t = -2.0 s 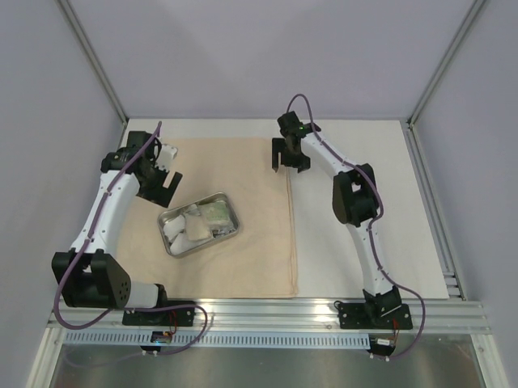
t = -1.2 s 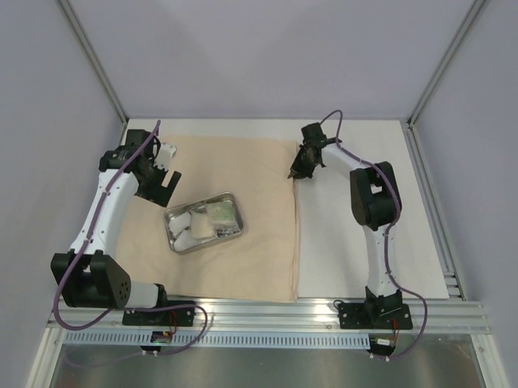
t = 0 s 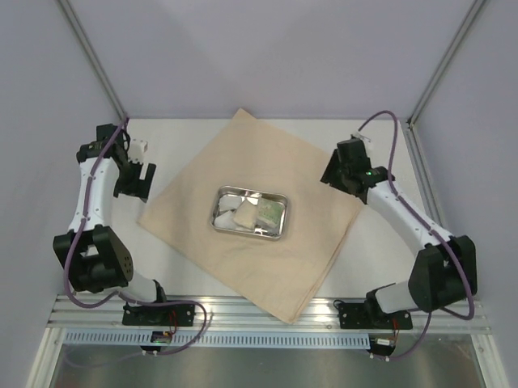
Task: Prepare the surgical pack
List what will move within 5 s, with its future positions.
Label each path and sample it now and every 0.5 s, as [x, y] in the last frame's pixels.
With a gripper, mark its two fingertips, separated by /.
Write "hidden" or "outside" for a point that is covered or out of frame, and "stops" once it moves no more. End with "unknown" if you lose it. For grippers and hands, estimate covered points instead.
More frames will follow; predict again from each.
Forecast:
metal tray with supplies: [250, 213] [250, 213] [255, 217] [266, 215] [264, 214] [263, 213] [263, 213] [262, 213] [257, 213] stops
robot's left gripper: [120, 196]/[147, 200] [129, 212]/[145, 213] [135, 218]/[151, 219] [136, 218]/[152, 219] [136, 218]/[152, 218] [135, 217]/[154, 218] [140, 220]/[157, 221] [148, 219]/[148, 219] [144, 200]/[149, 201] [122, 194]/[146, 198] [114, 216]/[142, 221]
robot's right gripper: [324, 179]/[338, 184] [286, 203]/[294, 204] [289, 208]/[290, 208] [299, 204]/[300, 204] [292, 200]/[297, 199] [335, 167]/[354, 170] [358, 186]/[372, 195] [362, 193]/[363, 193] [358, 202]/[375, 214] [290, 243]/[310, 230] [272, 306]/[282, 286]

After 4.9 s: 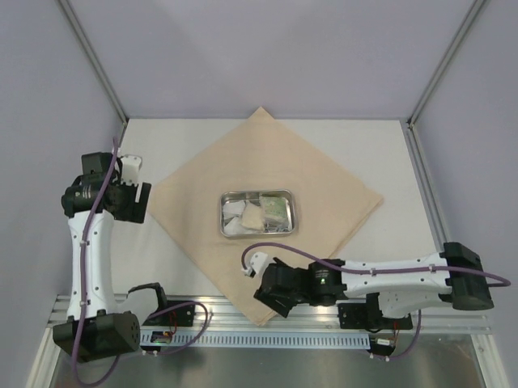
beige wrapping cloth: [260, 211] [260, 211] [260, 211] [260, 211] [260, 211] [260, 210] [260, 207] [257, 195] [257, 187] [258, 183] [258, 182]
robot's left gripper: [114, 213]/[142, 217] [116, 240]/[144, 244] [118, 240]/[146, 244] [119, 240]/[147, 245] [120, 239]/[147, 244] [120, 238]/[147, 243] [119, 231]/[147, 236] [125, 197]/[151, 202] [148, 179]/[170, 186] [168, 171]/[188, 180] [189, 175]/[206, 185]
robot's right gripper: [273, 304]/[283, 284] [264, 307]/[272, 287] [259, 316]/[266, 294] [263, 316]/[267, 300] [264, 323]/[268, 301] [270, 316]/[272, 303] [272, 295]/[272, 294] [257, 207]/[257, 207] [263, 175]/[263, 174] [267, 165]/[267, 165] [265, 171]/[277, 168]

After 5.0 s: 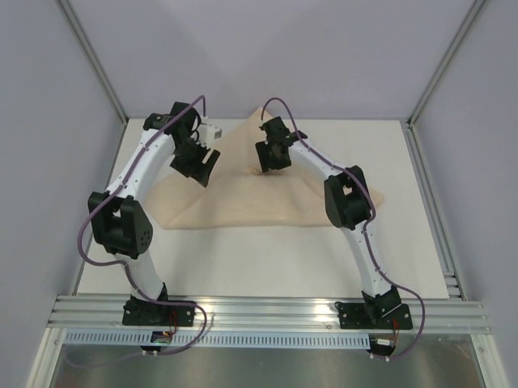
beige wrapping cloth: [258, 182] [258, 182] [258, 182] [258, 182] [258, 182] [258, 182] [258, 182] [258, 182] [257, 182] [248, 181] [235, 179]
robot's left gripper: [190, 176]/[207, 185] [212, 160]/[216, 162] [218, 169]/[223, 171] [213, 157]/[218, 160] [198, 200]/[203, 203] [204, 210]/[210, 213] [198, 198]/[208, 204] [157, 184]/[174, 189] [160, 185]/[178, 190] [160, 197]/[178, 202] [146, 200]/[164, 204]
robot's right gripper: [265, 171]/[278, 168] [272, 146]/[275, 146] [254, 172]/[254, 172] [261, 158]/[261, 158] [308, 184]/[309, 184] [309, 209]/[309, 209] [344, 186]/[350, 189] [363, 205]/[378, 216] [366, 203]/[367, 204] [320, 170]/[321, 170] [237, 172]/[237, 172]

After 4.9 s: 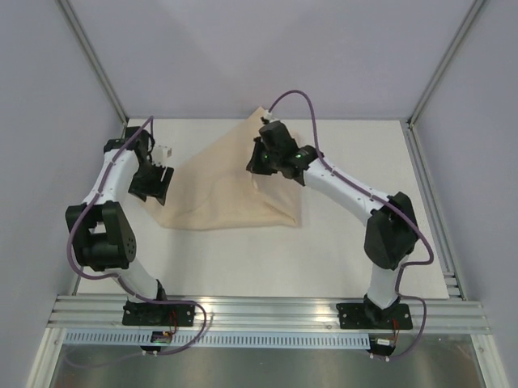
beige wrapping cloth: [236, 179] [232, 180] [231, 180] [231, 180] [231, 180] [231, 180] [233, 179] [244, 178] [249, 178] stops
robot's left gripper: [147, 200]/[165, 204] [147, 203]/[165, 207] [135, 199]/[155, 203] [125, 186]/[145, 188] [133, 206]/[146, 205] [143, 205]/[143, 205] [155, 176]/[155, 176] [234, 174]/[234, 174] [261, 200]/[261, 200] [262, 194]/[270, 202] [233, 154]/[246, 166]
robot's right gripper: [250, 167]/[250, 167] [219, 185]/[219, 185] [203, 198]/[222, 193] [210, 166]/[236, 156] [250, 183]/[275, 175] [264, 181]/[290, 175] [279, 182]/[303, 183] [270, 192]/[284, 194] [269, 192]/[282, 196] [285, 186]/[300, 192] [268, 173]/[281, 176]

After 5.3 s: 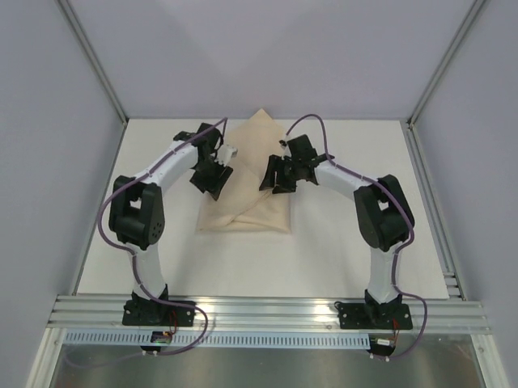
beige wrapping cloth: [249, 178] [251, 177] [256, 176] [259, 176] [261, 176] [261, 178] [261, 188] [261, 197] stops
robot's left gripper: [205, 191]/[218, 198] [208, 190]/[222, 197] [207, 186]/[221, 194] [208, 193]/[221, 201] [207, 189]/[221, 197] [208, 196]/[221, 203] [208, 219]/[220, 227] [218, 182]/[226, 188] [224, 173]/[226, 176] [214, 185]/[216, 188] [215, 172]/[218, 175]
robot's right gripper: [261, 188]/[273, 191] [273, 189]/[273, 189] [283, 189]/[283, 189] [283, 185]/[295, 186] [285, 183]/[307, 185] [282, 191]/[293, 193] [285, 206]/[294, 207] [295, 184]/[312, 184] [284, 170]/[284, 170] [284, 179]/[284, 179] [273, 157]/[273, 157]

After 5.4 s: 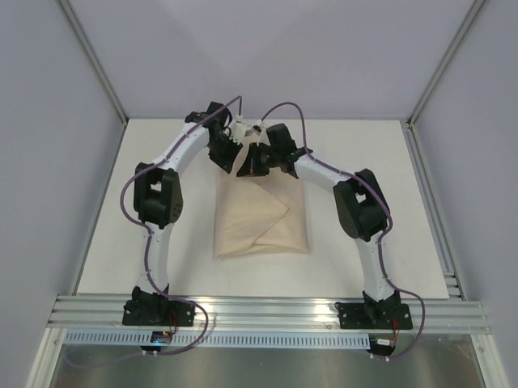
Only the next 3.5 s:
robot's left gripper: [229, 170]/[231, 172] [232, 184]/[234, 186] [228, 164]/[232, 167] [223, 174]/[227, 176] [222, 175]/[227, 178] [209, 151]/[225, 155] [218, 164]/[225, 166] [220, 155]/[220, 155]
robot's right gripper: [239, 173]/[239, 173] [246, 186]/[246, 186] [253, 166]/[253, 166] [300, 168]/[300, 168] [302, 174]/[302, 174] [292, 152]/[303, 155] [292, 159]/[295, 160] [295, 154]/[295, 154]

